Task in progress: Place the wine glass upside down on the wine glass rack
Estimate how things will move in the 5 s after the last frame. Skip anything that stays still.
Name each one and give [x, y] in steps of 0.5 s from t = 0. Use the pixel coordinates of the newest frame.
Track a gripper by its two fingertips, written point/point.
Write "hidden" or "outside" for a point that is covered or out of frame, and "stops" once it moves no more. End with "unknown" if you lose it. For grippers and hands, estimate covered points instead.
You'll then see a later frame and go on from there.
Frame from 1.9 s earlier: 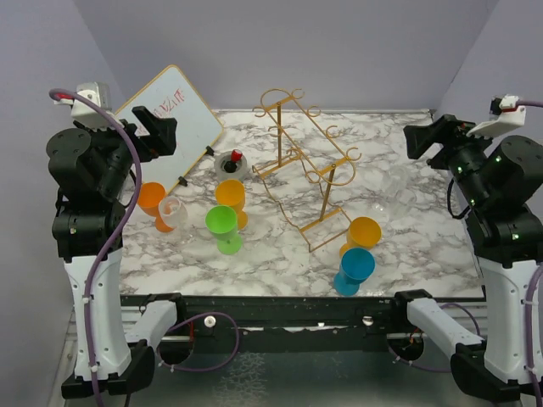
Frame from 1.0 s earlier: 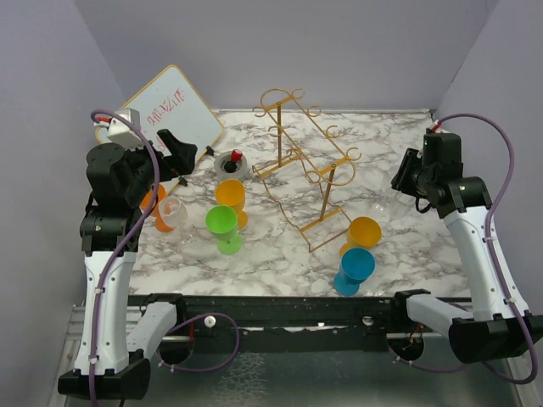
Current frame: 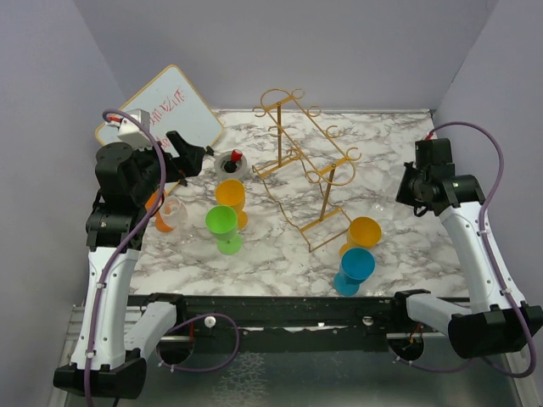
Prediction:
clear champagne flute: [400, 207] [433, 187] [446, 124] [427, 87] [403, 89] [389, 92] [373, 91] [337, 77] [258, 80] [216, 113] [227, 132]
robot's left gripper: [174, 153]/[204, 148] [181, 137]/[209, 131] [221, 105]/[235, 95] [289, 90]/[296, 72] [352, 86]/[363, 70] [362, 66]/[365, 62] [368, 63]/[368, 63] [326, 46]/[326, 46] [230, 37]/[230, 37] [212, 90]/[213, 90] [227, 115]/[227, 115]
robot's right gripper: [402, 198]/[402, 198] [439, 174]/[439, 174] [454, 113]/[454, 113] [444, 104]/[444, 104] [432, 108]/[432, 108] [419, 111]/[419, 111] [411, 114]/[411, 114] [405, 116]/[408, 118] [403, 121]/[408, 123] [396, 132]/[408, 136] [388, 144]/[403, 150]

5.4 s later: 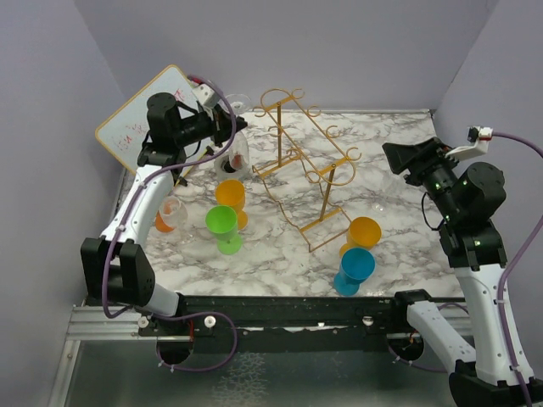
clear champagne flute: [238, 142] [247, 143] [249, 141] [252, 135] [256, 134] [260, 136] stops
robot's left gripper: [246, 121]/[246, 121] [255, 123]/[255, 123] [262, 124]/[262, 124] [260, 114]/[260, 114] [265, 117]/[265, 117] [265, 120]/[267, 122] [255, 117]/[267, 129] [206, 125]/[235, 129] [206, 152]/[233, 151] [211, 161]/[236, 161] [212, 163]/[236, 163]
robot's right gripper: [387, 144]/[401, 150] [386, 144]/[401, 150] [386, 144]/[400, 150] [385, 144]/[400, 150] [385, 144]/[400, 150] [383, 144]/[398, 151] [380, 148]/[396, 155] [381, 168]/[400, 176] [382, 199]/[402, 205] [376, 225]/[389, 229] [375, 230]/[377, 230]

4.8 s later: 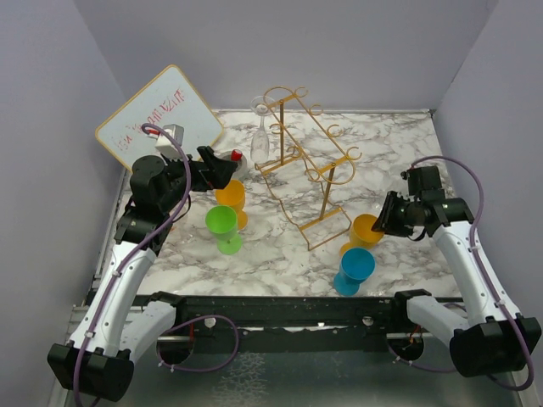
yellow plastic wine glass: [362, 235] [365, 218] [379, 191] [394, 150] [394, 124] [387, 123] [382, 131] [383, 138] [383, 141] [380, 142] [362, 126]
robot's left gripper: [211, 163]/[236, 163] [212, 164]/[237, 164] [212, 163]/[237, 163] [211, 146]/[236, 146] [257, 131]/[273, 131] [299, 122]/[309, 123] [333, 115]/[337, 120] [345, 112]/[348, 116] [356, 110]/[358, 112] [361, 109]/[361, 109] [348, 86]/[348, 86]
robot's right gripper: [374, 228]/[380, 230] [381, 223]/[381, 223] [401, 194]/[401, 194] [418, 154]/[418, 154] [413, 130]/[413, 130] [403, 132]/[403, 132] [400, 136]/[400, 136] [400, 140]/[400, 140] [398, 144]/[398, 144] [396, 147]/[396, 147] [396, 152]/[400, 146]

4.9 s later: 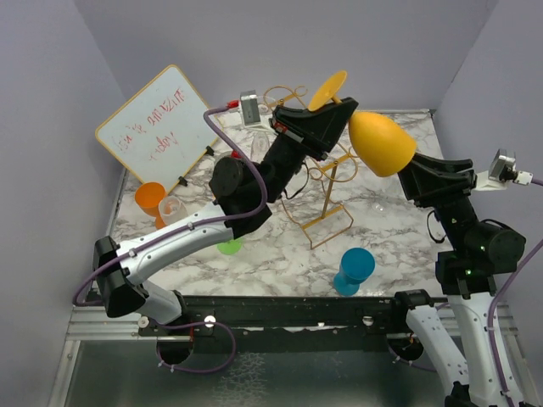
yellow plastic wine glass: [370, 132] [309, 84] [285, 102] [266, 132] [254, 155] [259, 156] [265, 155] [270, 155] [277, 151] stops
robot's left gripper: [353, 98]/[353, 98] [297, 45]/[297, 45] [255, 76]/[255, 76] [251, 133]/[251, 133] [265, 135]/[265, 135] [270, 136]/[270, 136] [276, 135]/[276, 135] [279, 136]/[279, 137] [277, 138]/[284, 143] [257, 148]/[277, 161] [237, 163]/[262, 175]
robot's right gripper: [396, 152]/[400, 147] [398, 150]/[403, 146] [402, 146]/[409, 143] [397, 148]/[403, 146] [396, 151]/[402, 149] [397, 150]/[403, 148] [397, 150]/[403, 148] [398, 150]/[404, 148] [397, 151]/[403, 150] [390, 165]/[401, 167] [377, 226]/[394, 231]

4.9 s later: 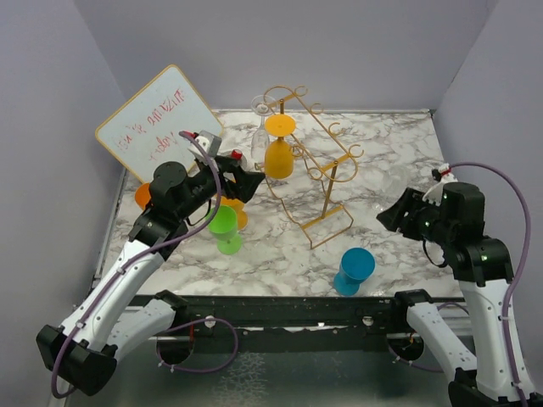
blue plastic wine glass: [354, 270] [354, 270] [355, 270] [349, 248] [341, 219] [332, 189] [346, 153] [361, 118] [371, 105] [374, 108] [374, 112]
robot's left gripper: [238, 160]/[264, 173] [231, 171]/[257, 182] [227, 168]/[254, 178] [225, 168]/[252, 176] [222, 162]/[249, 168] [223, 145]/[246, 154] [241, 127]/[257, 135] [278, 97]/[287, 102] [329, 94]/[338, 97] [336, 83]/[341, 84] [344, 82]/[348, 85]
robot's right gripper: [379, 216]/[395, 220] [369, 261]/[388, 267] [368, 269]/[376, 272] [372, 261]/[372, 261] [350, 234]/[350, 234] [353, 187]/[353, 187] [367, 132]/[367, 132] [382, 111]/[382, 111] [390, 112]/[390, 112] [391, 114]/[391, 114] [389, 118]/[389, 118]

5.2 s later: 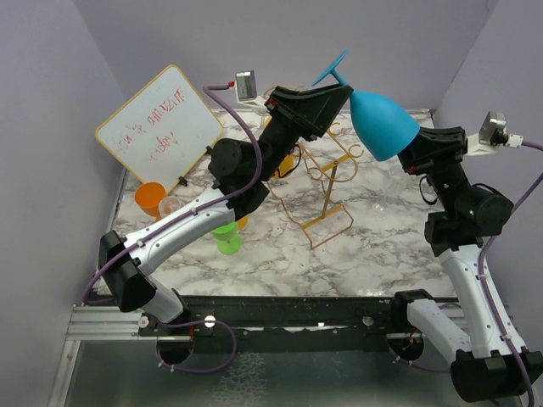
blue plastic wine glass: [373, 114] [374, 117] [376, 120] [356, 117] [315, 118] [266, 158] [271, 173] [275, 176] [280, 180] [285, 179] [288, 179]
robot's left gripper: [347, 83]/[350, 85] [352, 81]/[353, 81] [356, 84]/[357, 84] [358, 80]/[358, 80] [312, 86]/[312, 86] [266, 132]/[266, 132] [279, 154]/[279, 154] [282, 158]/[282, 158] [290, 160]/[290, 160] [294, 161]/[295, 161] [298, 160]/[298, 161]
robot's right gripper: [389, 119]/[389, 119] [389, 121]/[389, 121] [388, 122]/[388, 122] [385, 129]/[389, 119] [383, 132]/[391, 121] stops

